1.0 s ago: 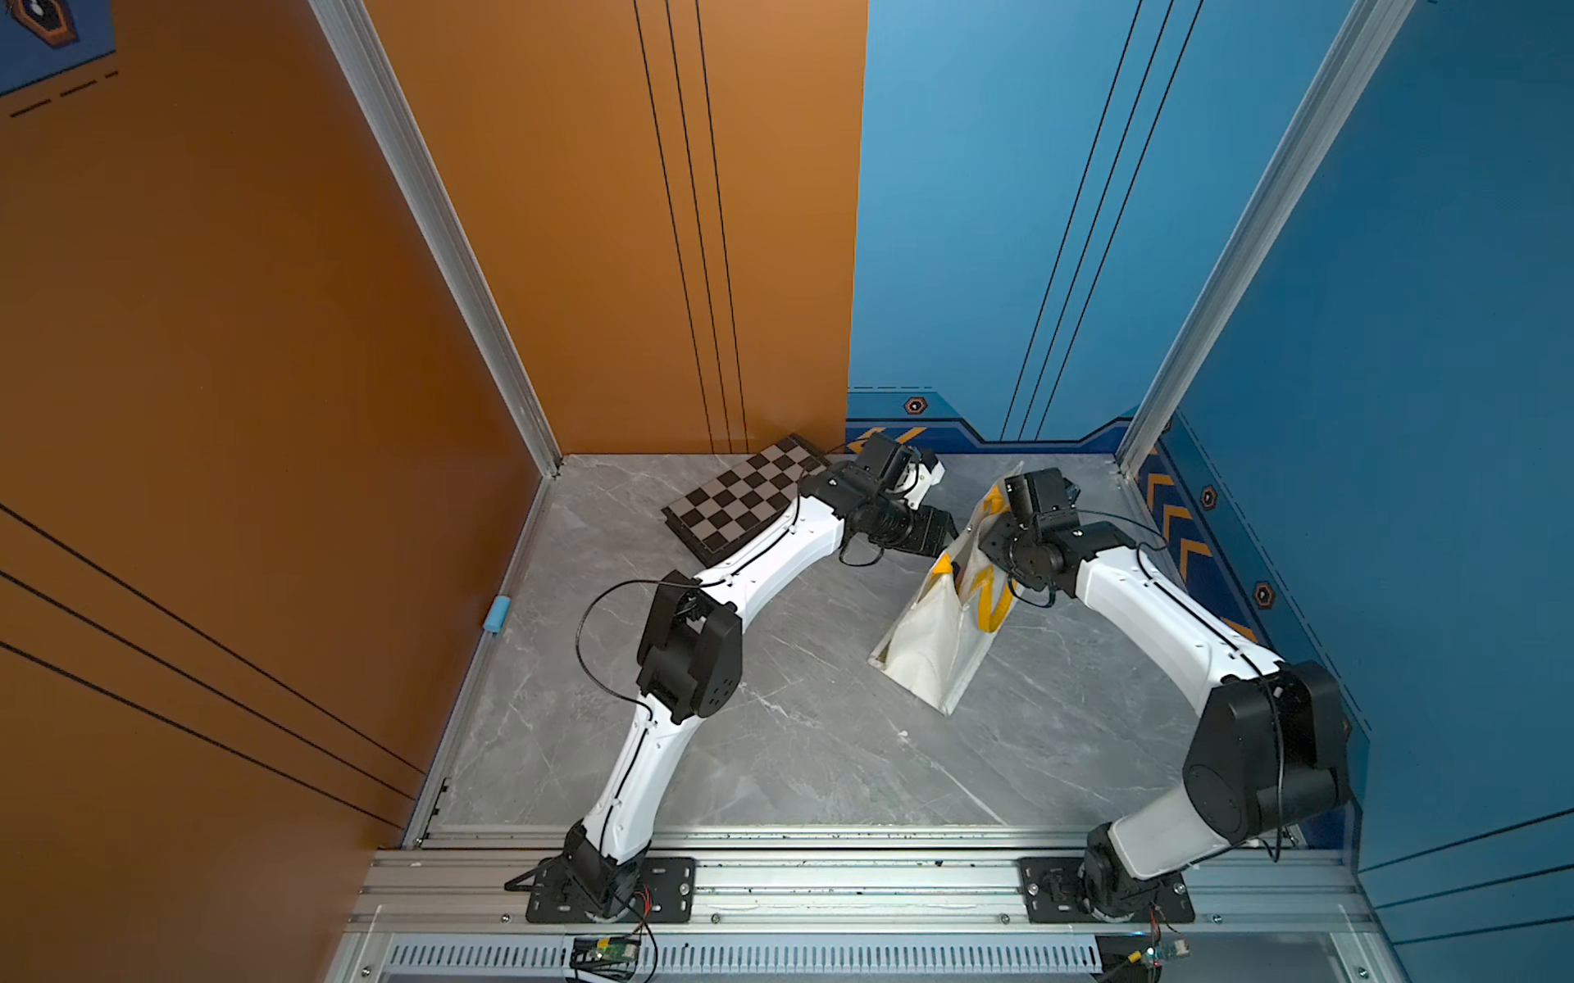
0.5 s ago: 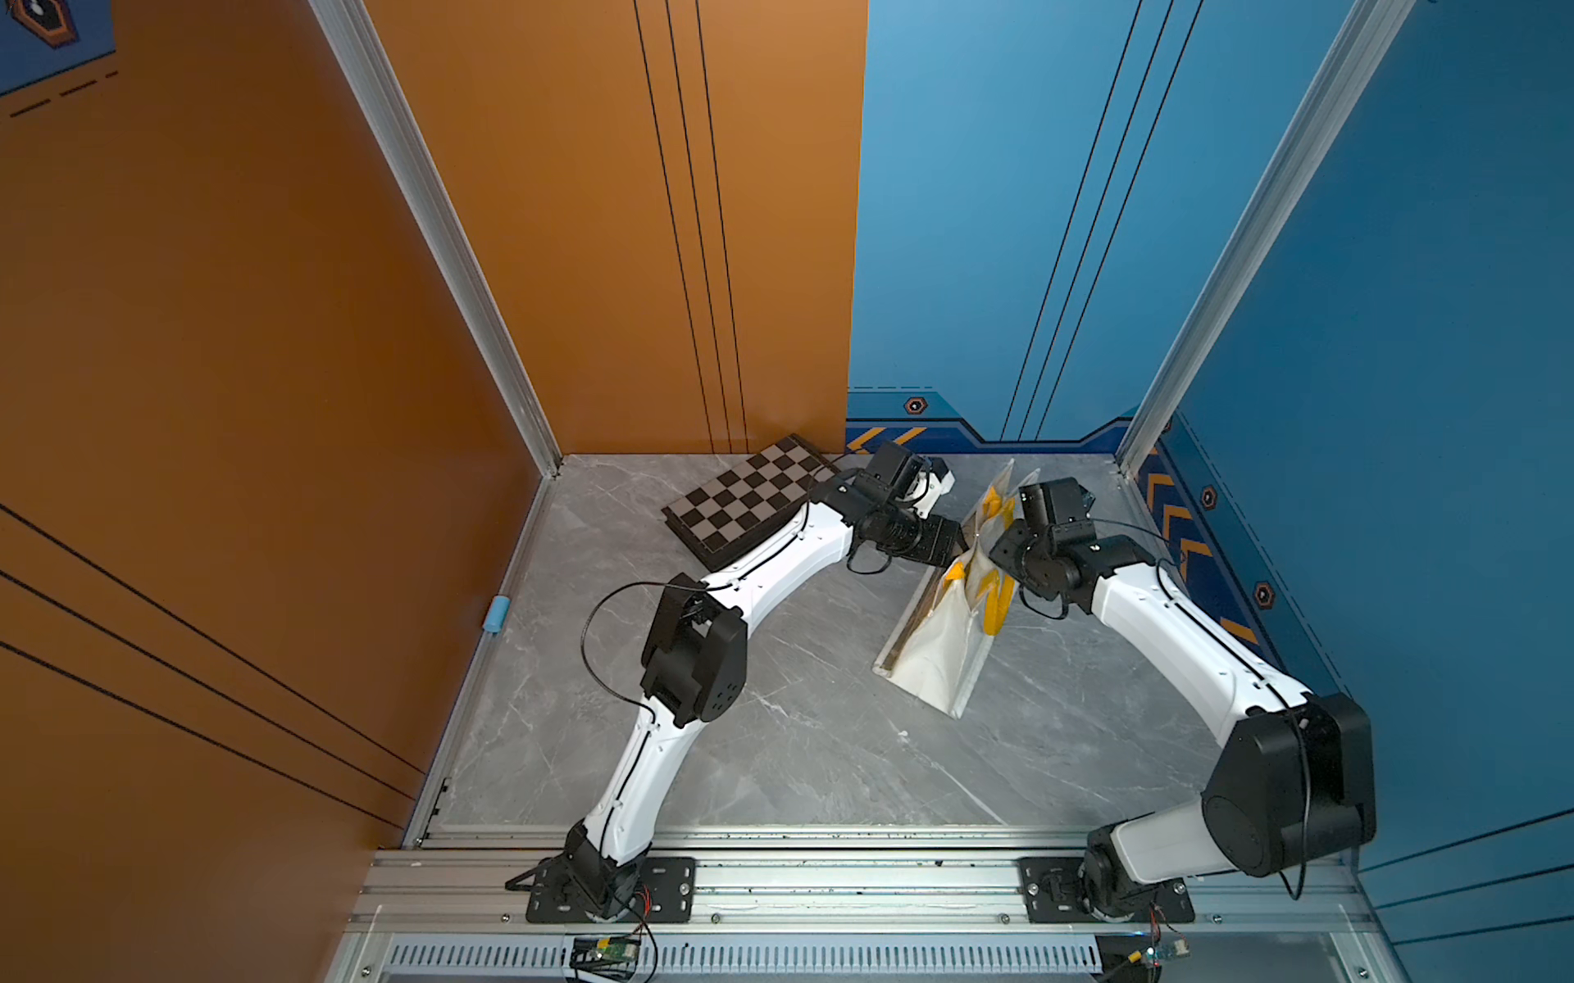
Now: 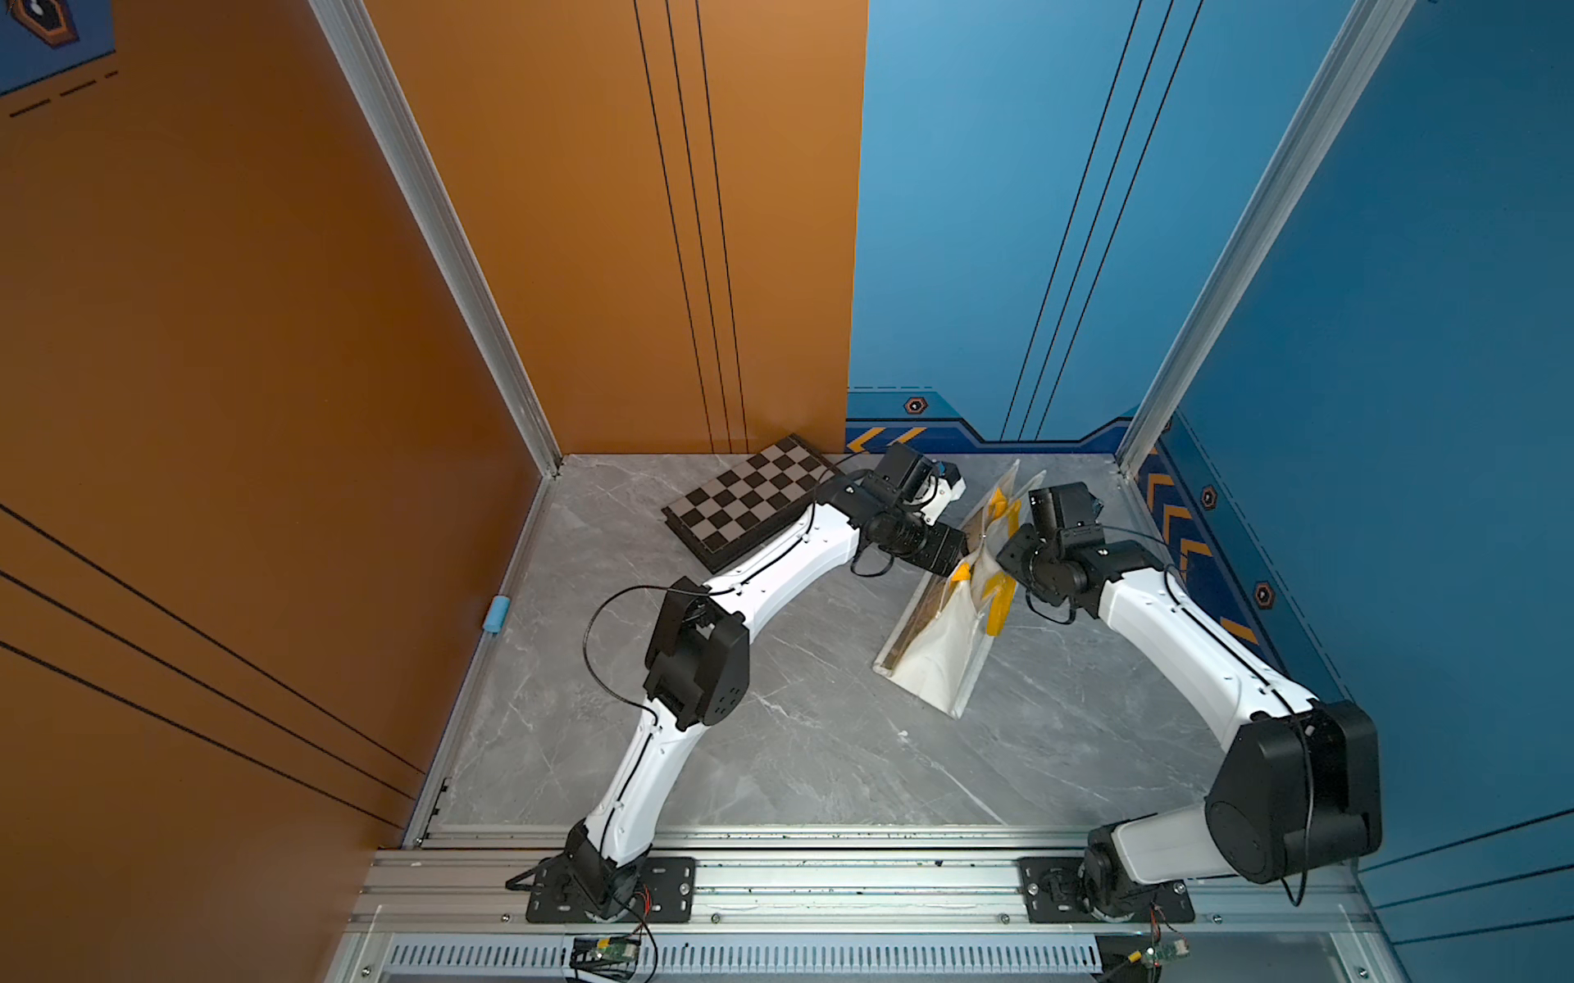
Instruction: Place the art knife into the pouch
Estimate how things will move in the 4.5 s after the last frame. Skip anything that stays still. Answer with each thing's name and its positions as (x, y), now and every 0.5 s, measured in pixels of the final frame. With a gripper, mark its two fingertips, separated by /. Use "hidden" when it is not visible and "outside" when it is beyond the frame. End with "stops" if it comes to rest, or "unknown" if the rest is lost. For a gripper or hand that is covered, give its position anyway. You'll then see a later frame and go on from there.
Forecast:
robot's left gripper: (935, 551)/(970, 564) (931, 553)/(966, 571) (916, 538)/(952, 555) (918, 547)/(962, 569) (672, 538)/(732, 540) (582, 640)/(642, 625) (608, 603)/(666, 596) stops
robot's right gripper: (1005, 553)/(1027, 570) (1005, 559)/(1027, 577) (1015, 562)/(1035, 581) (993, 548)/(1020, 570) (1109, 545)/(1168, 591) (1100, 623)/(1163, 659) (1070, 599)/(1130, 625) (1034, 589)/(1096, 601) stops

